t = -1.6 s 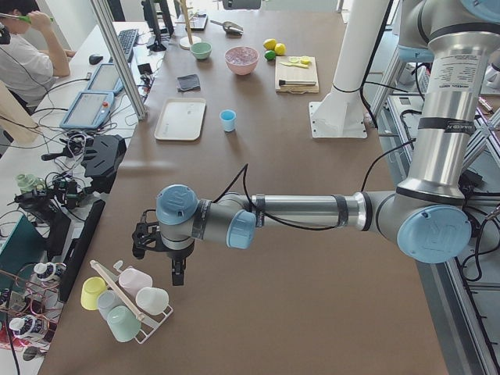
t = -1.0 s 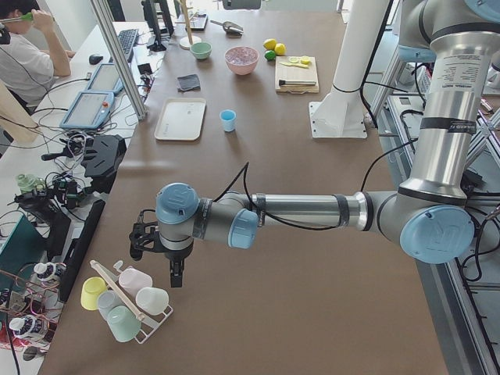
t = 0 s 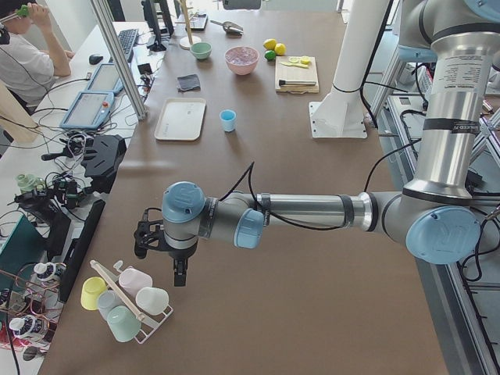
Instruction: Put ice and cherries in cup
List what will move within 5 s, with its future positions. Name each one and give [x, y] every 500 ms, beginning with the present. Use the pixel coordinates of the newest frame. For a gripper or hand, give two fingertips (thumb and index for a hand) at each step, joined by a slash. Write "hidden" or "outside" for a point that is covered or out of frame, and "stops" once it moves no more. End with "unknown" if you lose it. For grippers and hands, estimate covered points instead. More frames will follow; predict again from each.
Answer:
robot's left gripper: [180, 280]/[182, 250] [177, 273]/[180, 243] [175, 270]/[178, 240] [176, 269]/[179, 238] [176, 266]/[180, 236] [174, 262]/[178, 233] [172, 258]/[177, 228] [172, 257]/[177, 228] [175, 261]/[179, 231] [177, 264]/[181, 234] [177, 265]/[181, 235]
robot's right gripper: [227, 4]/outside [226, 3]/outside [226, 5]/outside [222, 18]/[221, 12] [228, 39]/[226, 33] [235, 55]/[233, 48] [240, 61]/[237, 53] [240, 61]/[238, 53] [238, 61]/[236, 53] stops

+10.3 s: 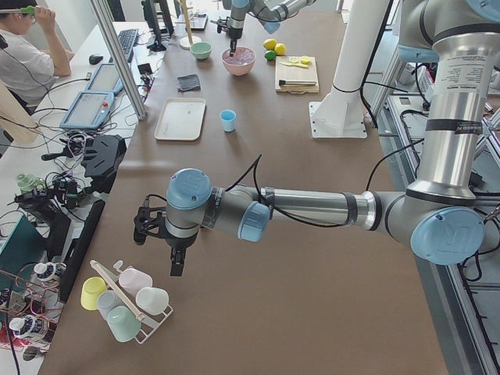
clear ice cube: [238, 61] [238, 61] [238, 61] [238, 62] [237, 62] [235, 60] [233, 57] [224, 51] [218, 59] [215, 76] [215, 92]
robot's right gripper: [231, 55]/[231, 55] [232, 58]/[232, 52] [235, 63]/[235, 55] [235, 64]/[235, 56] [237, 65]/[237, 59] [237, 64]/[237, 61] [234, 60]/[234, 57] [227, 51]/[227, 48] [216, 51]/[216, 48] [213, 71]/[212, 68] [213, 93]/[212, 90]

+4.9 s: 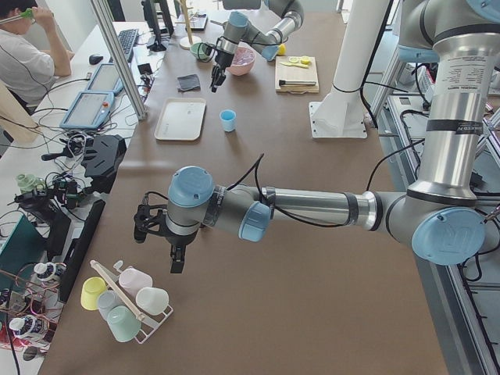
clear ice cube: [213, 91] [222, 103] [227, 112] hidden hidden hidden hidden hidden hidden hidden hidden
robot's left gripper: [175, 267]/[177, 236] [179, 268]/[181, 238] [185, 270]/[186, 240] [183, 268]/[185, 238] [184, 267]/[186, 236] [183, 265]/[186, 235] stops
robot's right gripper: [212, 90]/[211, 87] [221, 107]/[220, 104] [228, 112]/[225, 109] [227, 103]/[222, 96] [223, 81]/[218, 74] [219, 64]/[218, 57] [224, 51]/[225, 44] [226, 48]/[230, 39] [223, 49]/[230, 42] [225, 53]/[231, 46] [225, 54]/[231, 47]

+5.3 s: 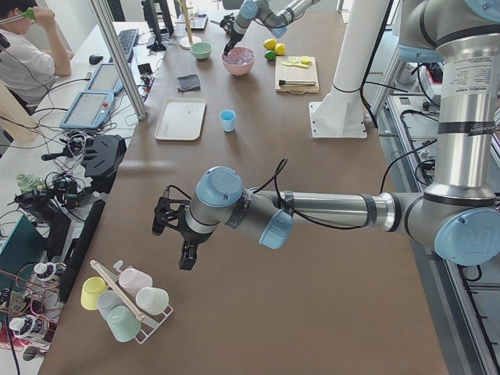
clear ice cube: [227, 57] [227, 56] [226, 54] [226, 53] [223, 53] [216, 53] [214, 64] [218, 85] [221, 95] [224, 104] [228, 112]
human hand: [31, 12]/[36, 8] [31, 12]/[36, 8] [31, 12]/[36, 8] [31, 12]/[36, 8] [31, 12]/[36, 8] [32, 12]/[37, 8] [36, 12]/[41, 8] [42, 12]/[48, 9] [41, 13]/[47, 9] [39, 13]/[44, 9] [36, 13]/[42, 9]
robot's left gripper: [183, 263]/[188, 233] [183, 263]/[188, 233] [183, 262]/[188, 232] [183, 262]/[188, 233] [183, 263]/[188, 233] [181, 259]/[187, 229] [181, 257]/[188, 227] [186, 261]/[192, 231] [188, 264]/[195, 234] [194, 268]/[200, 238] [197, 270]/[203, 240]
robot's right gripper: [226, 54]/[232, 48] [227, 54]/[233, 47] [228, 53]/[232, 48] [228, 53]/[230, 51] [226, 48]/[227, 46] [216, 49]/[217, 48] [209, 62]/[210, 60] [217, 83]/[218, 81] [224, 101]/[224, 99] [227, 109]/[227, 107] [227, 110]/[226, 107]

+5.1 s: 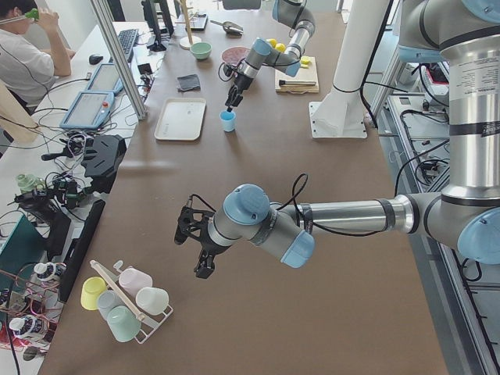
robot's right gripper: [227, 111]/[226, 106] [222, 101]/[219, 93] [219, 70]/[218, 64] [227, 47]/[225, 40] [238, 43]/[235, 35] [244, 48]/[242, 41] [246, 54]/[243, 47] [248, 58]/[244, 52] stops

